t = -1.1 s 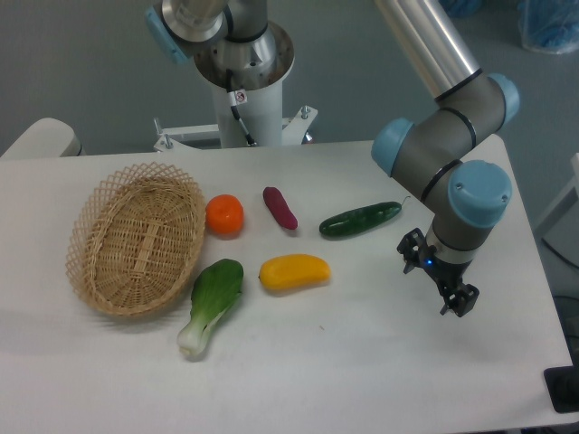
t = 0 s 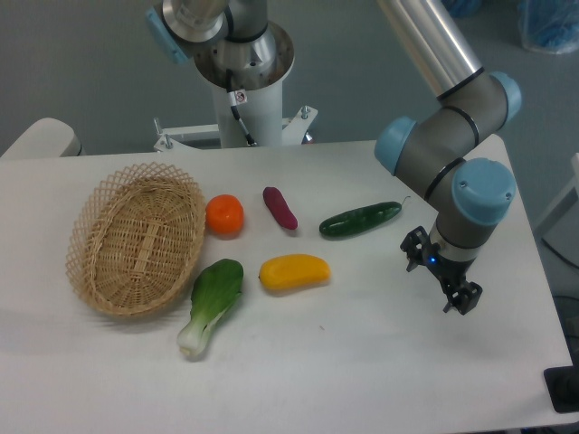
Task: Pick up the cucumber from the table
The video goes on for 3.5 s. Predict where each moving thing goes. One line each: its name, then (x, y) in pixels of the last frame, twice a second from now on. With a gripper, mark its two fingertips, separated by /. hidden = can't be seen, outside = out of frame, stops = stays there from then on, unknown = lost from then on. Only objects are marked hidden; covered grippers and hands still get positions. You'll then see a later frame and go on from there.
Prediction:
dark green cucumber: (360, 220) (360, 220) (360, 220) (360, 220) (360, 220) (360, 220) (363, 223) (376, 237)
gripper: (448, 307)/(414, 270) (428, 276)/(400, 239) (419, 258)/(395, 220) (406, 248)/(384, 211) (400, 242)/(379, 205) (385, 232)/(363, 196) (366, 222)/(359, 210) (389, 233)/(385, 227)

